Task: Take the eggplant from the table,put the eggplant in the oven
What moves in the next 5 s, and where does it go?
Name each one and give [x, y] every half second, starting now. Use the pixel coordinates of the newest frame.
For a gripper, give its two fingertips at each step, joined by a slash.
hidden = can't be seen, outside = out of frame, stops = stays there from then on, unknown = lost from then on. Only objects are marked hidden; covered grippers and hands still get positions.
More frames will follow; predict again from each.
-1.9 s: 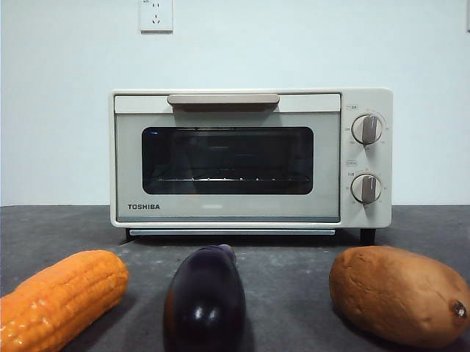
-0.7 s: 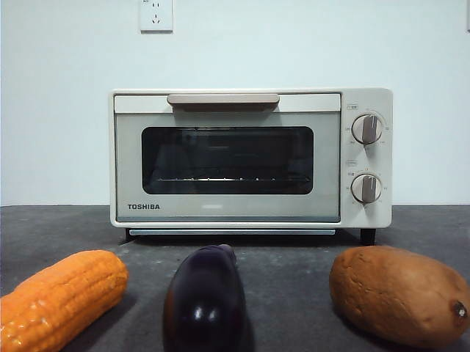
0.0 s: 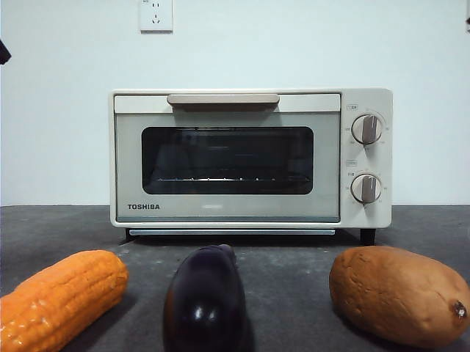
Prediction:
purple eggplant: [205, 301] [205, 301] [205, 301] [205, 301] [267, 244] hidden hidden hidden hidden hidden [257, 92]
oven door with glass window: [228, 158] [228, 158] [228, 158] [228, 158] [228, 158] [228, 158] [228, 158] [226, 170] [223, 233] stops
left gripper: [7, 59]/[7, 59] [18, 56]/[18, 56] [20, 56]/[20, 56] [13, 63]/[13, 63] [13, 65]/[13, 65] [115, 45]/[115, 45] [180, 76]/[180, 75] [214, 111]/[214, 109] [202, 123]/[202, 122] [146, 95]/[146, 95] [17, 116]/[17, 116]
right gripper: outside [311, 0]/[369, 71] [214, 153]/[296, 186] [162, 276]/[251, 280] [201, 246]/[257, 246] outside outside outside outside outside [225, 109]/[228, 103]

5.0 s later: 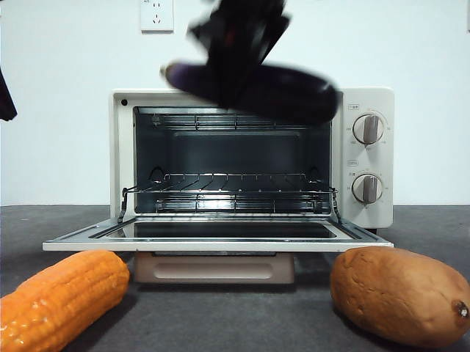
purple eggplant: [257, 92] [257, 156] [250, 166] [240, 166] [239, 166] [239, 166] [239, 163] [239, 156] [239, 160] stops
oven door with glass window: [223, 234] [223, 234] [223, 234] [223, 234] [223, 234] [223, 234] [223, 224] [226, 176] [228, 157] stops
left gripper: [12, 117]/[12, 117] [10, 114]/[10, 114] [15, 113]/[15, 113] [41, 177]/[41, 177] [51, 241]/[51, 241] [63, 257]/[63, 257] [72, 243]/[72, 243] [102, 174]/[102, 174] [117, 106]/[117, 106] [73, 37]/[73, 37] outside
right gripper: [225, 109]/[228, 103] [229, 172]/[232, 165] [226, 177]/[235, 164] [212, 177]/[223, 161] [222, 98]/[225, 101] outside outside outside outside [423, 96]/[423, 96] [406, 123]/[406, 123]

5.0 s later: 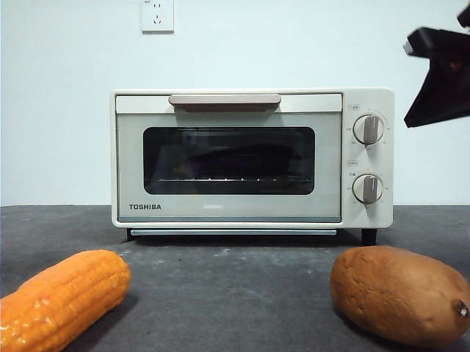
right gripper: [406, 123]/[406, 123] [403, 116]/[403, 116] [403, 115]/[403, 115] [403, 115]/[403, 115] [407, 107]/[407, 107] [418, 81]/[418, 81] outside outside outside outside outside

